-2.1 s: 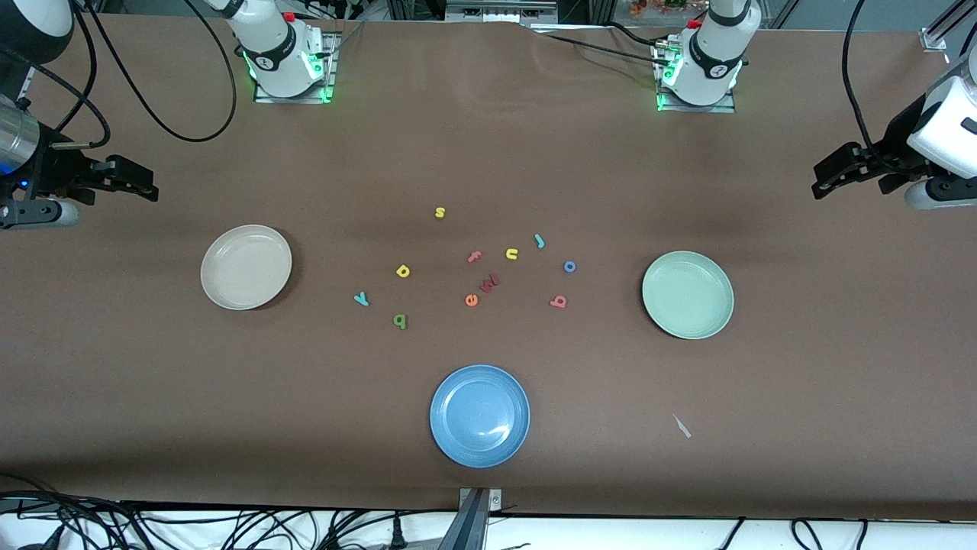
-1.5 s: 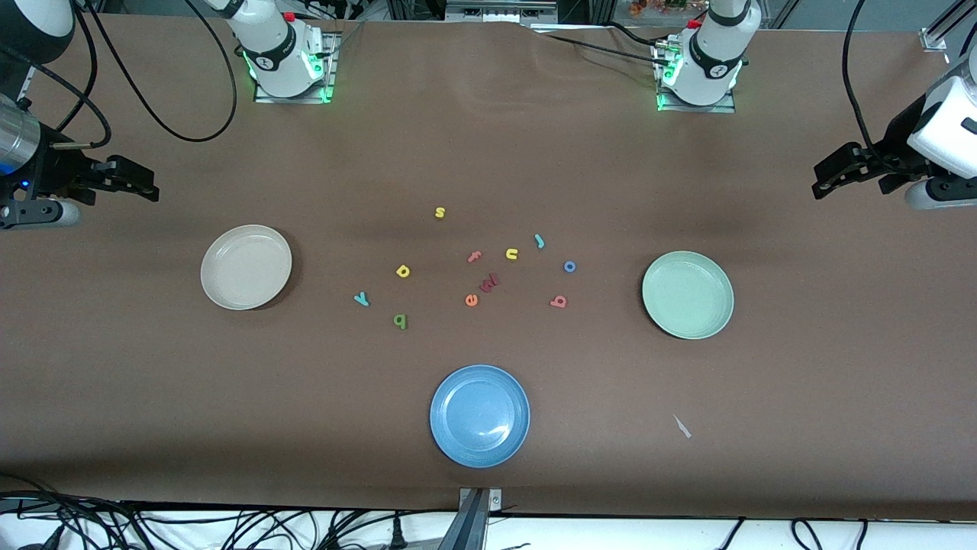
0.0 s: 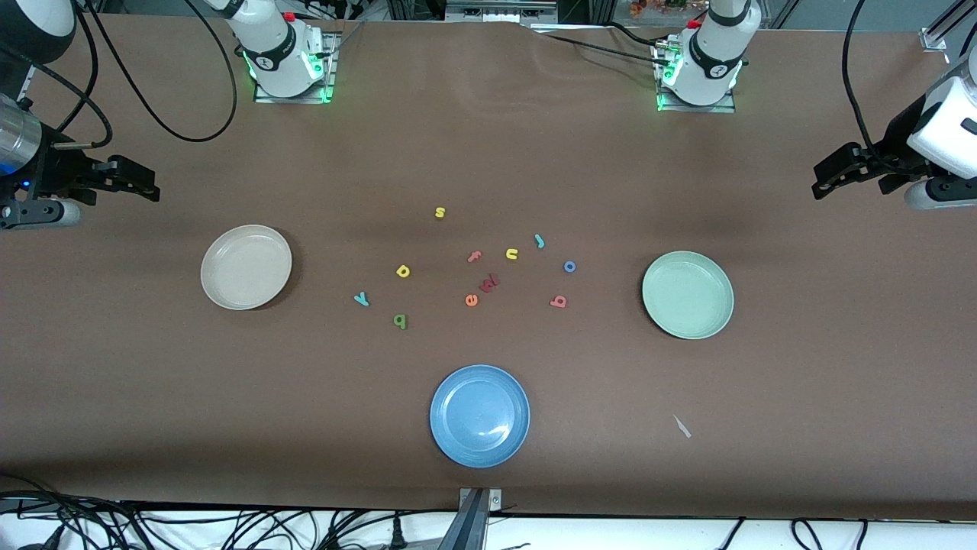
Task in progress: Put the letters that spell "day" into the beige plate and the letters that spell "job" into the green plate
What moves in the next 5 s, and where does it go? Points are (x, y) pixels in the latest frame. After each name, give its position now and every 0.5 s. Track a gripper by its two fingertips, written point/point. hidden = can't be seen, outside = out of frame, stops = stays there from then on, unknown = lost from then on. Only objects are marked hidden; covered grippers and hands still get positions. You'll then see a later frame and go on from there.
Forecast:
robot's left gripper: (816, 193)/(878, 188) (816, 193)/(878, 188) (810, 196)/(871, 191) (809, 196)/(871, 192) (804, 199)/(864, 195) (801, 200)/(861, 196) (744, 210)/(801, 208) (637, 238)/(689, 236) (569, 269)/(607, 265) (559, 273)/(586, 270) (561, 270)/(582, 268)
robot's right gripper: (98, 200)/(156, 196) (98, 200)/(156, 196) (98, 200)/(156, 196) (98, 200)/(156, 196) (98, 200)/(156, 196) (98, 200)/(156, 196) (99, 200)/(156, 196) (102, 200)/(160, 196) (149, 209)/(204, 200) (223, 244)/(273, 232) (279, 274)/(326, 259)

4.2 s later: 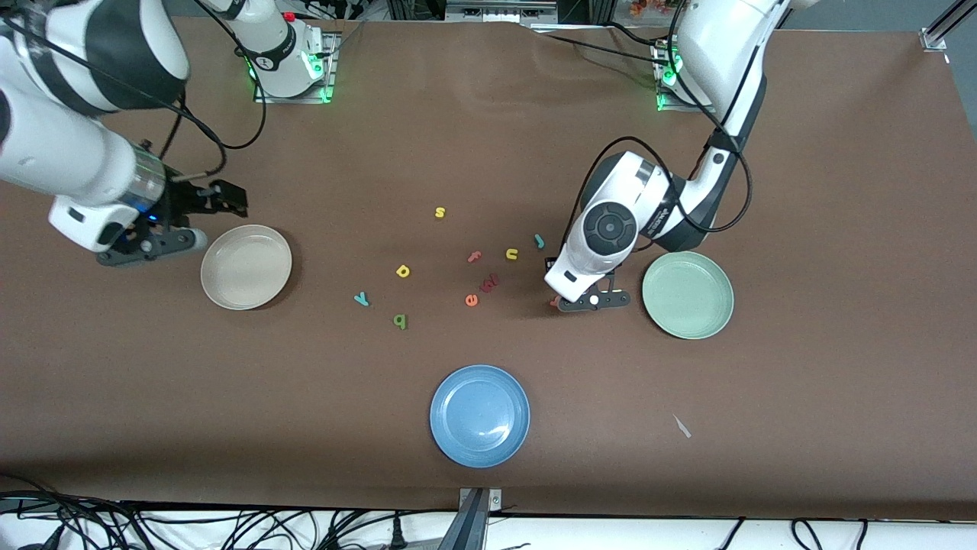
robot's left gripper: (562, 271)/(591, 268) (561, 273)/(587, 271) (562, 270)/(581, 269) (565, 269)/(576, 269) (566, 269)/(576, 269) (602, 283)/(613, 283) (666, 303)/(677, 305) (678, 304)/(699, 308) (633, 299)/(674, 305) (567, 312)/(604, 296) (541, 327)/(562, 294)
robot's right gripper: (188, 223)/(241, 212) (249, 261)/(298, 248) (300, 285)/(344, 270) (316, 305)/(354, 283) (338, 312)/(369, 285) (343, 310)/(369, 286) (348, 308)/(368, 289) (353, 305)/(366, 293) (357, 303)/(365, 295) (352, 303)/(361, 296) (299, 285)/(310, 279)

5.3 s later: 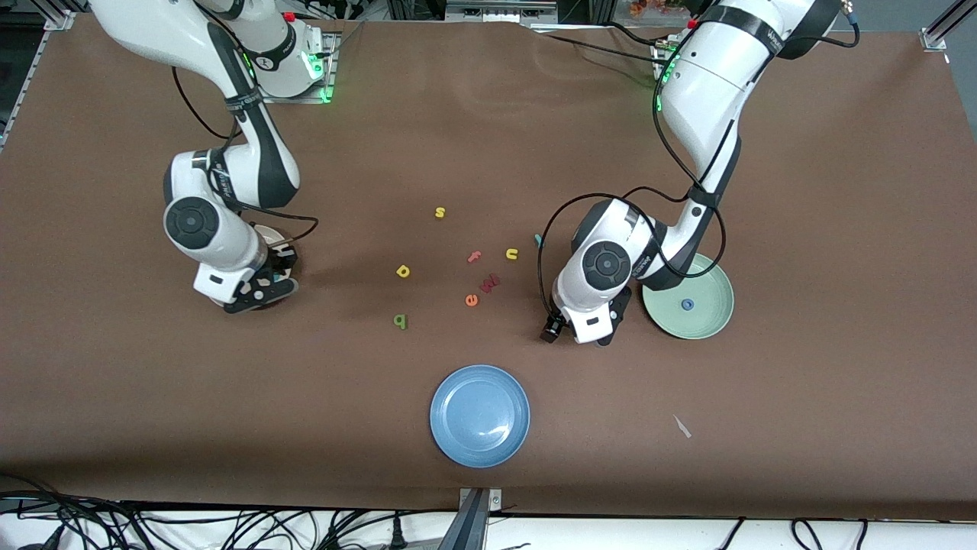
robot's left gripper: (546, 329)/(562, 295) (552, 318)/(564, 289) (552, 317)/(562, 291) (553, 309)/(557, 298) (548, 284)/(553, 274) (554, 265)/(560, 255) (620, 288)/(628, 280) (676, 292)/(687, 288) (666, 285)/(687, 280) (629, 282)/(669, 275) (559, 255)/(598, 247)
robot's right gripper: (269, 276)/(280, 272) (256, 268)/(269, 265) (266, 263)/(305, 257) (345, 244)/(385, 250) (386, 244)/(422, 256) (392, 257)/(425, 268) (388, 267)/(418, 277) (389, 269)/(414, 277) (394, 271)/(409, 277) stops

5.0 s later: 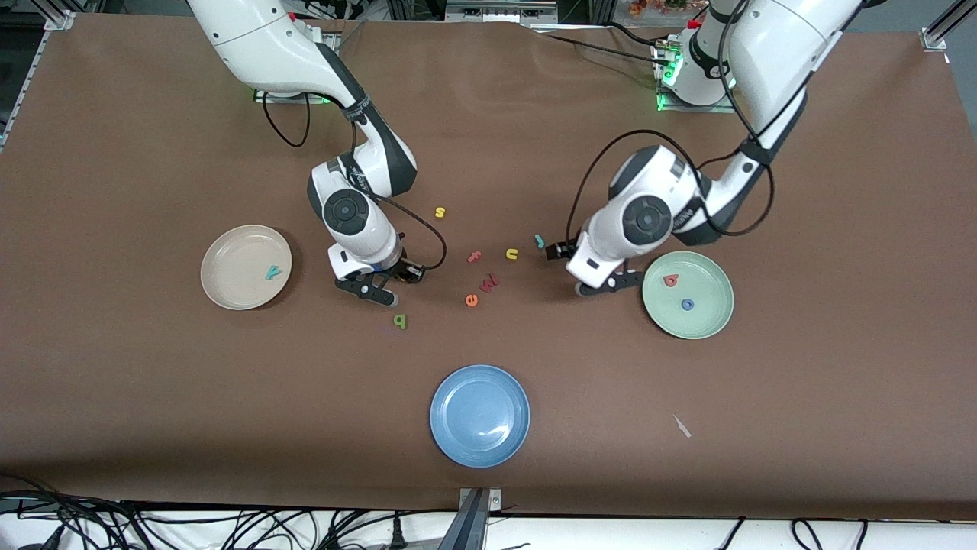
robot's left gripper: (556, 254)/(595, 246) (535, 236)/(571, 225) (527, 246)/(556, 235) (524, 241)/(541, 236) (534, 244)/(537, 243) (564, 263)/(567, 262) (626, 287)/(630, 286) (663, 300)/(667, 300) (657, 301)/(670, 299) (665, 316)/(709, 309) (683, 304)/(732, 295)
robot's right gripper: (398, 276)/(409, 280) (391, 278)/(402, 282) (327, 283)/(340, 284) (268, 276)/(281, 274) (244, 273)/(269, 269) (260, 279)/(301, 272) (320, 295)/(362, 292) (366, 300)/(406, 305) (376, 310)/(412, 317) (381, 314)/(411, 319) (385, 316)/(409, 320)

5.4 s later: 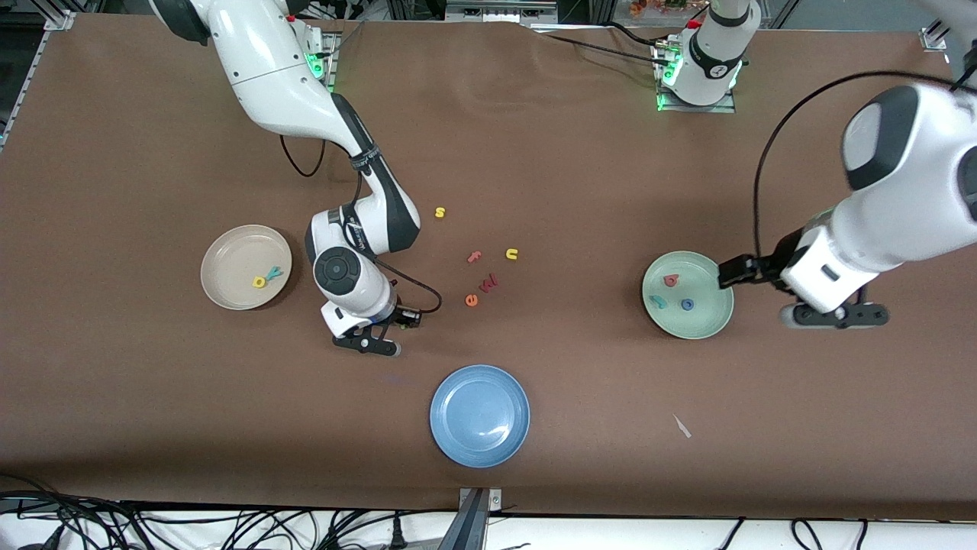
robot's left gripper: (721, 282)/(773, 282) (754, 218)/(811, 225) (768, 184)/(828, 192) (776, 180)/(835, 186) (768, 195)/(825, 201) (782, 198)/(842, 202) (804, 201)/(866, 203) stops
robot's right gripper: (388, 319)/(410, 323) (391, 321)/(407, 324) (394, 323)/(405, 325) (368, 311)/(380, 312) (316, 279)/(328, 278) (263, 268)/(276, 266) (245, 263)/(286, 259) (252, 254)/(296, 252) (231, 228)/(280, 225) (212, 223)/(263, 220) (173, 214)/(229, 208)

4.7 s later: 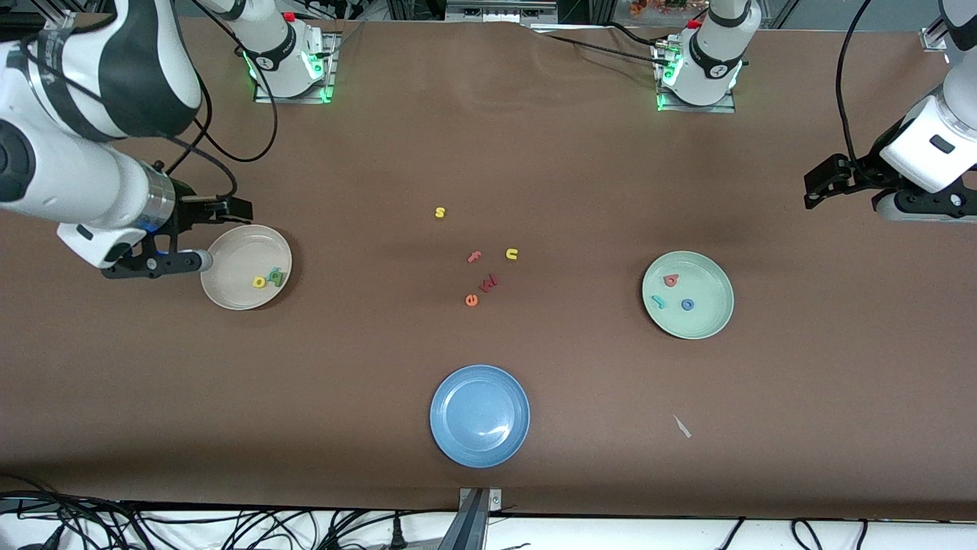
robot's right gripper: (193, 224)/(247, 219) (151, 205)/(208, 201) (125, 196)/(184, 193) stops

